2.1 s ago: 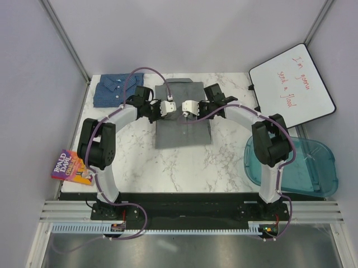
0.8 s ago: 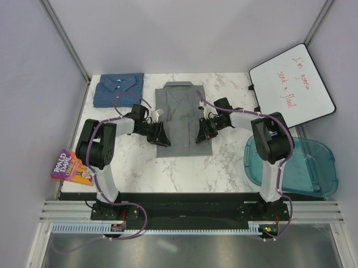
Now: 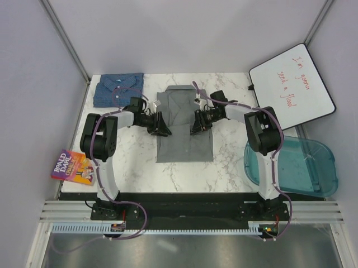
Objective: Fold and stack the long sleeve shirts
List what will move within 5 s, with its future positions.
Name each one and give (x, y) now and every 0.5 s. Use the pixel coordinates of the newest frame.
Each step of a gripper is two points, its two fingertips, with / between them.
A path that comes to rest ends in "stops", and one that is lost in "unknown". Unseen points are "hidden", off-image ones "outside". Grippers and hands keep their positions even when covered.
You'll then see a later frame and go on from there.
grey long sleeve shirt: (184, 125) (184, 125) (184, 125) (184, 125) (184, 125) (184, 125) (184, 125) (186, 146) (189, 165) (186, 163) (185, 157)
robot's left gripper: (167, 135)/(171, 133) (167, 139)/(172, 138) (181, 161)/(185, 157) (169, 159)/(173, 153) (174, 148)/(179, 159) (177, 168)/(176, 176) (185, 162)/(185, 162) (183, 183)/(183, 183) (191, 188)/(191, 188) (182, 150)/(182, 150) (184, 136)/(184, 136)
robot's right gripper: (191, 134)/(194, 133) (190, 134)/(196, 131) (183, 151)/(188, 158) (195, 151)/(199, 158) (190, 127)/(194, 125) (183, 139)/(185, 138) (184, 139)/(185, 138) (183, 144)/(186, 142) (190, 114)/(193, 111) (190, 135)/(191, 135) (191, 135)/(191, 135)

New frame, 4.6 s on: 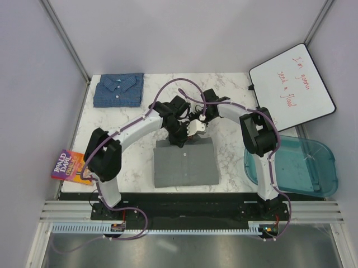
grey long sleeve shirt: (186, 162) (184, 156) (183, 151) (183, 151) (183, 151) (184, 150) (185, 146) (186, 140) stops
robot's left gripper: (182, 147)/(182, 147) (185, 134)/(185, 134) (184, 129)/(184, 129) (158, 107)/(164, 118) (155, 122)/(162, 125) (160, 126)/(164, 128) (163, 126)/(163, 126) (162, 123)/(163, 123) (147, 94)/(158, 103) (171, 151)/(176, 153) (177, 157)/(182, 154)
robot's right gripper: (190, 135)/(191, 135) (191, 135)/(191, 135) (193, 132)/(193, 132) (206, 110)/(211, 108) (205, 128)/(210, 126) (209, 133)/(209, 133) (210, 128)/(210, 128) (209, 123)/(209, 122) (209, 91)/(220, 84) (194, 135)/(201, 136) (186, 147)/(192, 151)

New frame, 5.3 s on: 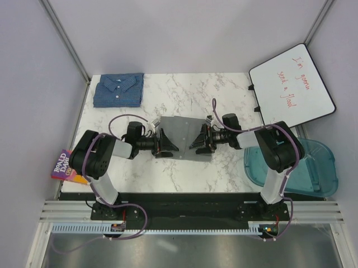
grey long sleeve shirt: (184, 138) (184, 138) (184, 141) (185, 147) (186, 150) (185, 151) (185, 151) (183, 150) (186, 147) stops
robot's left gripper: (172, 154)/(178, 150) (167, 153)/(172, 150) (174, 141)/(181, 136) (169, 153)/(176, 148) (174, 134)/(180, 131) (167, 146)/(173, 141) (162, 131)/(167, 130) (159, 133)/(163, 134) (158, 151)/(164, 154) (156, 152)/(164, 149) (163, 149)/(167, 145)
robot's right gripper: (190, 148)/(196, 152) (195, 148)/(201, 150) (184, 144)/(190, 145) (189, 154)/(194, 154) (190, 127)/(196, 127) (189, 129)/(196, 129) (183, 127)/(192, 122) (205, 154)/(208, 153) (200, 122)/(203, 119) (197, 132)/(201, 129) (198, 141)/(201, 139)

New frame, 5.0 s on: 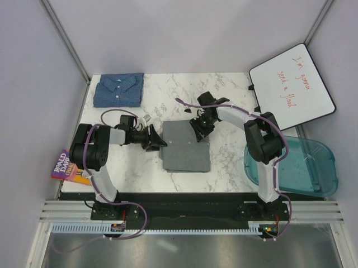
grey long sleeve shirt: (186, 146) (186, 146) (186, 146) (177, 141) (145, 99) (149, 117) (164, 144) (166, 146) (169, 150) (169, 154) (167, 147)
robot's left gripper: (163, 149)/(167, 145) (166, 147)/(169, 143) (170, 147)/(173, 143) (165, 141)/(165, 141) (139, 100)/(139, 100) (157, 132)/(157, 132) (177, 152)/(183, 159) (163, 137)/(168, 142) (171, 169)/(174, 173) (150, 130)/(157, 132) (148, 142)/(151, 141)
robot's right gripper: (198, 141)/(201, 139) (198, 141)/(201, 138) (198, 141)/(200, 138) (195, 140)/(203, 135) (207, 131)/(217, 126) (211, 137)/(221, 134) (212, 140)/(222, 137) (206, 147)/(211, 146) (204, 151)/(208, 151) (192, 147)/(192, 147) (178, 113)/(181, 111)

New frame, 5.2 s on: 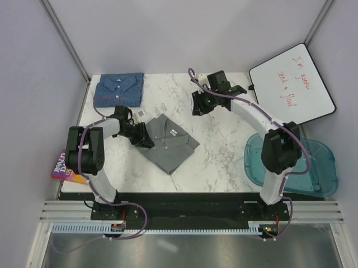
grey long sleeve shirt: (167, 143) (174, 149) (174, 147) (176, 145) (179, 144) (182, 142) stops
robot's left gripper: (152, 147)/(154, 145) (162, 151)/(167, 148) (155, 143)/(157, 141) (159, 157)/(161, 155) (151, 153)/(157, 148) (141, 156)/(150, 147) (138, 157)/(147, 147) (137, 159)/(146, 149) (137, 159)/(146, 149) (144, 155)/(153, 144) (151, 154)/(158, 142)
robot's right gripper: (193, 114)/(196, 112) (195, 153)/(197, 152) (193, 137)/(196, 136) (190, 154)/(192, 154) (204, 144)/(207, 144) (177, 150)/(181, 145) (171, 169)/(173, 163) (165, 171)/(168, 165) (165, 166)/(165, 166) (166, 162)/(166, 162) (161, 157)/(161, 157)

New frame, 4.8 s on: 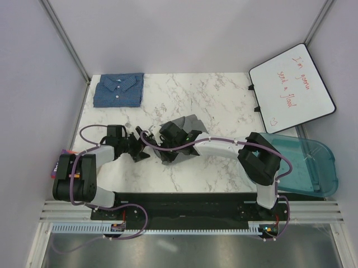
grey long sleeve shirt: (182, 140) (180, 139) (178, 138) (168, 122) (152, 96) (144, 87) (138, 83) (135, 80) (130, 79) (125, 81) (124, 83)
robot's left gripper: (150, 155)/(158, 143) (155, 149)/(161, 139) (158, 140)/(161, 136) (156, 114)/(156, 114) (148, 84)/(148, 84) (139, 78)/(139, 78) (135, 72)/(135, 72) (133, 68)/(133, 68) (123, 66)/(123, 66) (118, 71)/(118, 71) (114, 71)/(114, 71)
robot's right gripper: (163, 159)/(163, 159) (155, 152)/(155, 152) (150, 147)/(150, 147) (167, 127)/(180, 119) (183, 130)/(196, 122) (185, 133)/(198, 125) (186, 134)/(199, 126) (187, 135)/(200, 126) (187, 135)/(200, 127) (187, 136)/(200, 127) (187, 138)/(200, 129)

